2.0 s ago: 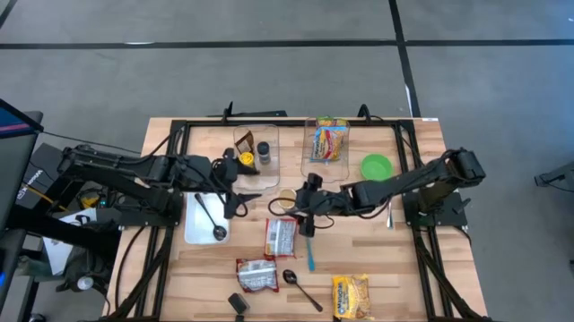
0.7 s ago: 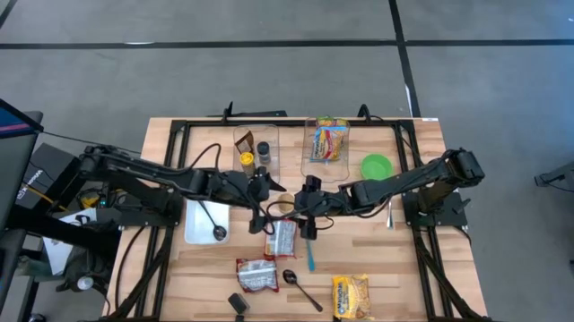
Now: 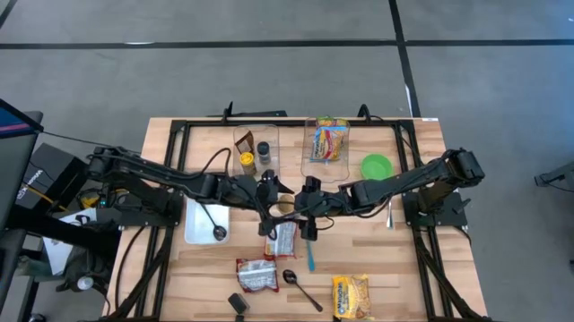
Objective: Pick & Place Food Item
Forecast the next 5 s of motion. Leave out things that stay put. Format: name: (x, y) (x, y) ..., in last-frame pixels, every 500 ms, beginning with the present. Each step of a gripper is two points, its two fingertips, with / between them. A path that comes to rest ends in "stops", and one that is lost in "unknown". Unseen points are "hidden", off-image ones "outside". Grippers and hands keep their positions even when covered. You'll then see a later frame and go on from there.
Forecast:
spice jar with tan lid: (286, 204) (286, 204) (286, 204) (286, 204) (286, 204) (285, 201) (283, 196) (281, 192) hidden hidden hidden
robot's left gripper: (294, 193)/(294, 219) (294, 195)/(294, 217) (294, 197)/(294, 216) (294, 197)/(294, 216) (294, 197)/(294, 216) (293, 197)/(293, 216) (291, 192)/(292, 211) (284, 183)/(286, 201) (263, 155)/(269, 171) (259, 151)/(268, 164) (263, 155)/(273, 167)
robot's right gripper: (289, 219)/(291, 201) (289, 219)/(291, 201) (289, 219)/(291, 201) (289, 220)/(290, 202) (288, 221)/(290, 202) (286, 220)/(290, 196) (295, 222)/(299, 199) (297, 221)/(303, 198) (301, 206)/(311, 186) (301, 202)/(310, 187) (302, 201)/(310, 187)

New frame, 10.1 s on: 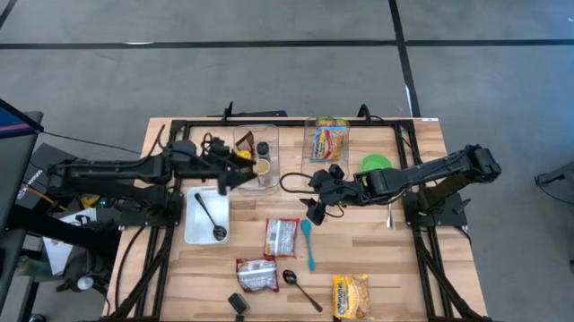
robot's left gripper: (256, 165)/(257, 176) (255, 201)/(248, 213) (249, 221)/(243, 230) (249, 212)/(249, 219) (250, 206)/(250, 211) (251, 198)/(252, 203) stops
robot's right gripper: (301, 199)/(309, 185) (301, 199)/(309, 185) (301, 200)/(309, 186) (309, 207)/(318, 195) (341, 204)/(355, 196) (362, 207)/(378, 203) (375, 198)/(380, 197) (386, 195)/(387, 195) (391, 194)/(391, 194) (392, 196)/(392, 196) (393, 202)/(393, 202)

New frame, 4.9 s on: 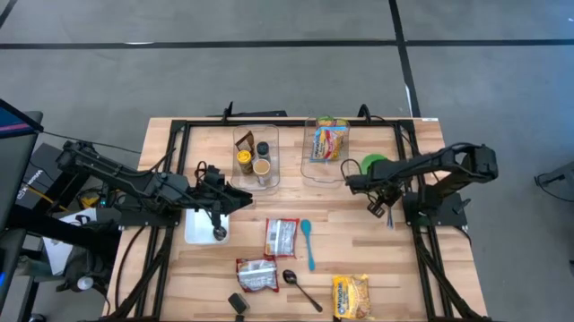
robot's right gripper: (394, 200)/(394, 200) (392, 203)/(392, 203) (382, 199)/(382, 199) (384, 197)/(384, 197) (378, 202)/(378, 202) (378, 198)/(378, 198) (380, 201)/(380, 201) (375, 199)/(375, 199) stops

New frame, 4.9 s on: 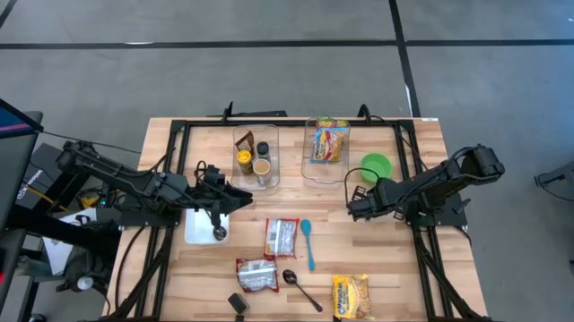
silver metal spoon: (378, 201) (378, 200) (377, 199) (376, 200) (373, 201) (370, 204) (360, 202) (350, 191) (334, 180) (323, 175) (314, 174)
robot's left gripper: (253, 195)/(253, 200) (253, 195)/(253, 200) (253, 195)/(253, 200) (253, 195)/(253, 200) (253, 195)/(253, 200) (253, 195)/(253, 200) (253, 194)/(253, 199) (255, 176)/(256, 180) (257, 166)/(259, 170) (272, 168)/(274, 170) (276, 166)/(279, 169)
robot's right gripper: (374, 201)/(378, 203) (373, 202)/(377, 204) (374, 204)/(375, 205) (374, 204)/(375, 205) (374, 205)/(374, 205) (372, 211)/(372, 211) (359, 207)/(359, 207) (348, 194)/(348, 194) (334, 184)/(334, 184) (327, 177)/(327, 177) (315, 171)/(315, 171)

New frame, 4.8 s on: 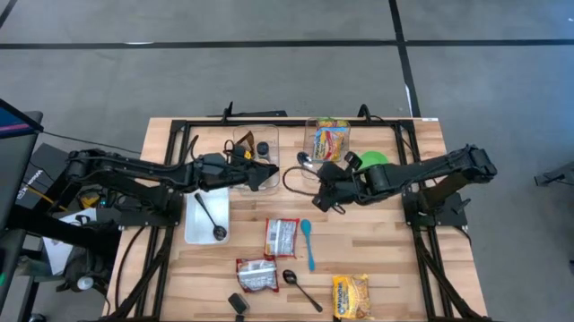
silver metal spoon: (320, 173) (305, 176) (293, 178) (293, 176) (289, 170) (282, 163) stops
robot's right gripper: (321, 174)/(321, 174) (306, 170)/(306, 170) (298, 175)/(298, 175) (299, 175)/(299, 174) (290, 170)/(290, 170) (283, 167)/(283, 166) stops

